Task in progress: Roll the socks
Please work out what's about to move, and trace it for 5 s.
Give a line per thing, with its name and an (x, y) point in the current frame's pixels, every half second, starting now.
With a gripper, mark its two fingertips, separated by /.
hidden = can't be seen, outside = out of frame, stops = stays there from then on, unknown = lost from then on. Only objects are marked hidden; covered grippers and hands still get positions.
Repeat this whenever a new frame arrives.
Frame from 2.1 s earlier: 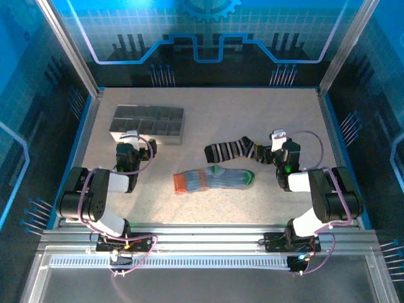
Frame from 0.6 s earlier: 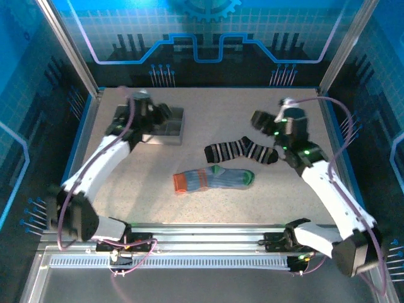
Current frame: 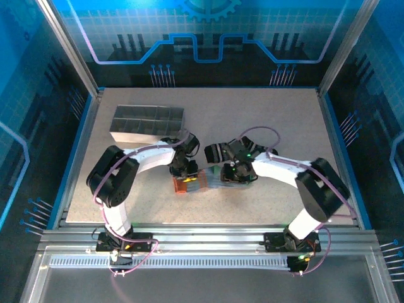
blue sock with orange cuff and green toe: (213, 179) (192, 178) (183, 176) (188, 175) (188, 175) (188, 174) (188, 173) (188, 171) stops
robot's left gripper: (190, 179)/(194, 179) (166, 186)/(169, 184) (171, 191)/(175, 189) (176, 183)/(180, 178) (164, 190)/(167, 186) (160, 192)/(164, 187) (155, 205)/(158, 199) (164, 196)/(167, 191) (174, 188)/(176, 185) stops
robot's right gripper: (225, 178)/(233, 179) (188, 173)/(196, 173) (188, 156)/(197, 157) (188, 154)/(200, 148) (188, 216)/(189, 200) (182, 208)/(183, 202) (183, 202)/(183, 202) (182, 195)/(183, 195) (185, 194)/(185, 193) (184, 195)/(186, 193) (190, 206)/(191, 193)

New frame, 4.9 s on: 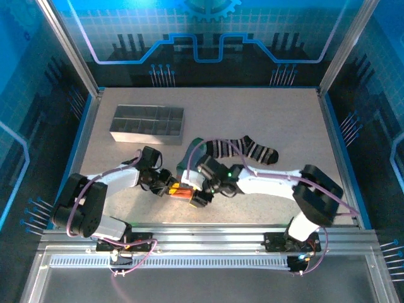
robot's left gripper: (176, 189)/(178, 187) (176, 189)/(178, 186) (164, 186)/(170, 176) (172, 196)/(178, 187) (176, 196)/(178, 191) (174, 196)/(174, 196) (173, 196)/(173, 196) (172, 195)/(172, 195) (164, 190)/(170, 178) (169, 192)/(173, 185) (173, 192)/(177, 185)
robot's right gripper: (192, 201)/(195, 190) (187, 198)/(186, 187) (186, 193)/(186, 192) (186, 193)/(186, 193) (186, 194)/(186, 194) (191, 205)/(192, 194) (186, 203)/(186, 194) (184, 193)/(184, 193) (185, 192)/(185, 192) stops

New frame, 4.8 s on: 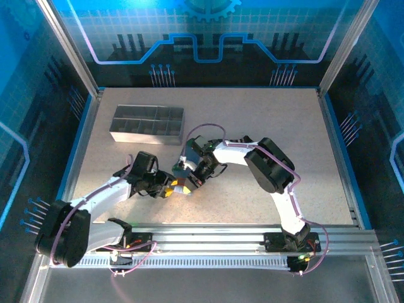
robot's left gripper: (172, 190)/(176, 183) (174, 193)/(178, 186) (178, 188)/(178, 188) (178, 188)/(178, 188) (177, 189)/(178, 188) (157, 190)/(164, 178) (165, 193)/(171, 182) (174, 193)/(180, 183) (178, 190)/(178, 189) (176, 193)/(177, 192) (172, 193)/(176, 188)
robot's right gripper: (187, 192)/(187, 191) (187, 192)/(188, 192) (188, 192)/(188, 192) (194, 202)/(195, 188) (188, 191)/(187, 186) (185, 191)/(185, 190) (185, 190)/(185, 189) (187, 190)/(187, 190) (189, 192)/(191, 189) (190, 201)/(189, 188) (186, 191)/(186, 191)

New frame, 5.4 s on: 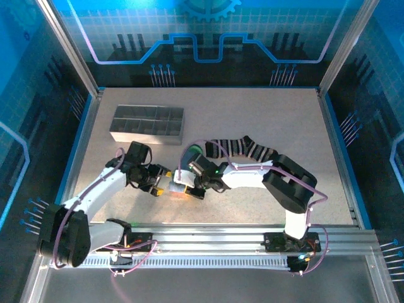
robot's left gripper: (163, 189)/(169, 177) (173, 192)/(179, 180) (179, 188)/(180, 187) (178, 191)/(178, 190) (176, 191)/(178, 187) (159, 196)/(167, 181) (171, 190)/(177, 179) (177, 187)/(179, 184) (177, 188)/(179, 185) (176, 187)/(178, 184) (160, 193)/(169, 176)
robot's right gripper: (187, 191)/(188, 190) (188, 189)/(188, 189) (189, 190)/(190, 189) (188, 200)/(188, 187) (183, 188)/(183, 188) (184, 187)/(184, 187) (185, 184)/(185, 184) (186, 185)/(187, 185) (186, 194)/(188, 183) (185, 186)/(185, 184) (186, 182)/(187, 181)

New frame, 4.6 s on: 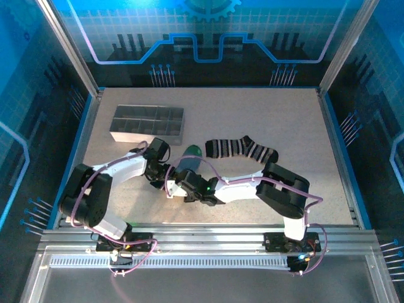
robot's left gripper: (173, 189)/(178, 182) (159, 192)/(167, 176) (173, 188)/(181, 174) (181, 183)/(181, 183) (178, 191)/(179, 189) (178, 190)/(179, 189) (166, 189)/(175, 173) (168, 185)/(174, 172) (177, 186)/(184, 175) (180, 184)/(184, 178) (179, 186)/(182, 182)
robot's right gripper: (185, 184)/(185, 184) (188, 181)/(188, 180) (189, 181)/(189, 181) (191, 185)/(191, 185) (194, 204)/(195, 191) (188, 193)/(188, 187) (188, 184)/(188, 184) (189, 182)/(189, 182) (189, 181)/(189, 181) (189, 180)/(190, 180) (200, 191)/(204, 182)

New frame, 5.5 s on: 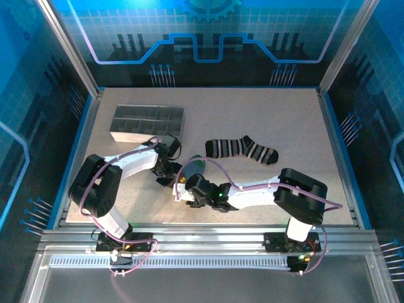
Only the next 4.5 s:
robot's left gripper: (178, 187)/(181, 184) (176, 188)/(181, 181) (163, 185)/(172, 168) (172, 184)/(182, 171) (179, 181)/(189, 170) (184, 181)/(185, 179) (180, 190)/(181, 188) (177, 188)/(179, 186) (165, 192)/(176, 177) (166, 185)/(176, 171)
robot's right gripper: (188, 195)/(190, 184) (186, 184)/(187, 184) (189, 183)/(190, 182) (192, 180)/(192, 180) (194, 177)/(195, 177) (194, 182)/(196, 180) (189, 203)/(189, 191) (185, 188)/(185, 185) (186, 185)/(187, 185) (192, 181)/(192, 181)

